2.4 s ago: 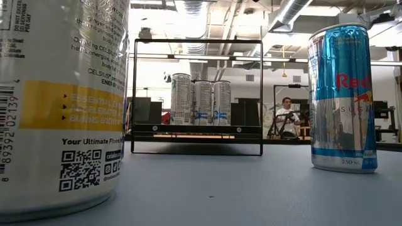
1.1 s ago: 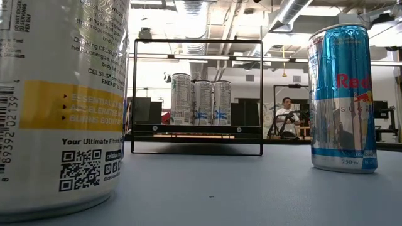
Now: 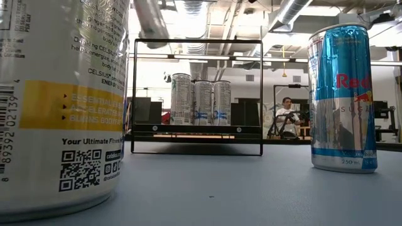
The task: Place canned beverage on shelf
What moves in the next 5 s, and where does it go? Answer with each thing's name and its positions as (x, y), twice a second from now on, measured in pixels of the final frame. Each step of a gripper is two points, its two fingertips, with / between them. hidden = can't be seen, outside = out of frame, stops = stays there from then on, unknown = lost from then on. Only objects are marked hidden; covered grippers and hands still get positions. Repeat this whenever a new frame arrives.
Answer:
white can with green markings: (151, 18) (171, 43) (191, 69) (203, 86) (203, 91) (203, 95) (204, 99) stops
robot's left gripper: outside (196, 21)/(196, 12) (203, 51)/(202, 46) (209, 62)/(204, 58) (210, 70)/(204, 67) (209, 73)/(202, 70) (209, 73)/(204, 71) (210, 71)/(205, 69) (210, 53)/(205, 51) outside outside
robot's right gripper: outside/(250, 2) outside/(251, 2) outside/(254, 4) outside/(256, 6) outside/(256, 9) outside/(257, 9) outside/(258, 11) outside/(258, 11) outside/(256, 10) outside/(226, 8) (211, 46)/(213, 57)

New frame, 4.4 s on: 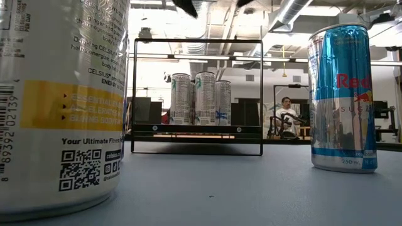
robot's left gripper: (198, 16)/(196, 10) outside outside outside outside outside outside outside outside outside outside
robot's right gripper: outside/(238, 7) (210, 38)/(212, 49) (209, 61)/(215, 72) (208, 61)/(214, 70) (206, 66)/(211, 75) (202, 86)/(206, 94) (204, 88)/(209, 95) (210, 88)/(214, 97) (213, 89)/(219, 94) (208, 84)/(213, 89) (211, 71)/(215, 78)

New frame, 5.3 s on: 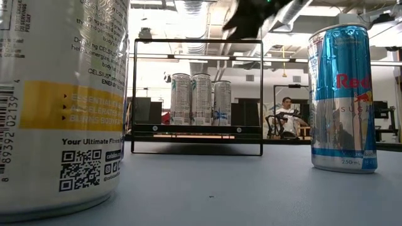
robot's right gripper: (222, 31)/(225, 41) outside outside outside outside outside outside outside outside outside outside

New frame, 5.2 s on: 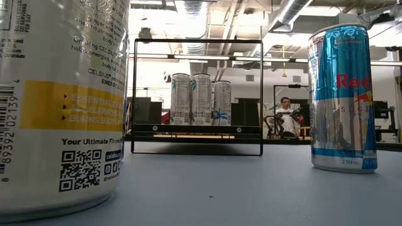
white can with red band: hidden hidden hidden hidden hidden (148, 3) (162, 26) (176, 63) (185, 78) (186, 89) (190, 91)
robot's left gripper: outside outside outside outside outside outside outside (174, 51)/(186, 45) (182, 61)/(199, 55) (178, 71)/(197, 68) (184, 72)/(206, 66)
robot's right gripper: outside outside outside outside outside outside outside outside/(243, 5) outside/(245, 14) stops

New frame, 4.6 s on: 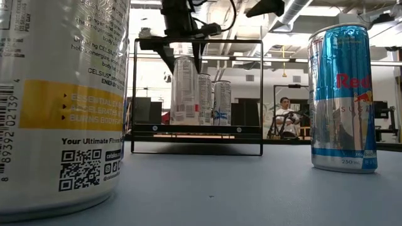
white can with red band: (185, 92) (191, 91) (193, 91) (195, 91) (195, 91) (195, 91) (195, 91) (197, 90) (209, 83) (222, 76) (225, 83)
robot's left gripper: (180, 72)/(199, 68) (185, 71)/(207, 65) (191, 65)/(213, 57) (195, 48)/(215, 38) outside outside outside outside outside stops
robot's right gripper: outside/(246, 15) outside/(246, 15) outside/(245, 12) outside/(243, 12) (198, 9)/(202, 25) (189, 40)/(199, 50) (186, 59)/(197, 66) (189, 65)/(197, 70) (205, 62)/(208, 67) (221, 50)/(222, 57) (227, 61)/(227, 64)

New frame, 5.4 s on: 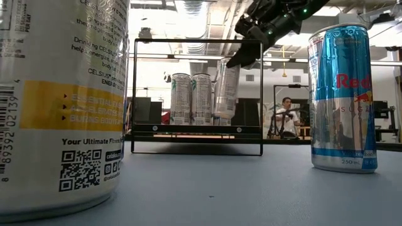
white can with red band: (227, 88) (229, 90) (231, 92) (231, 92) (229, 90) (228, 90) (227, 90) (228, 91) (229, 91) (230, 93) (231, 96)
robot's right gripper: (227, 64)/(226, 68) (229, 67)/(228, 70) (229, 67)/(228, 70) (230, 69)/(230, 72) (229, 69)/(229, 71) (227, 67)/(227, 69) (228, 67)/(228, 69) (228, 68)/(228, 70) (229, 69)/(229, 71) (229, 69)/(229, 71) (230, 73)/(230, 75)

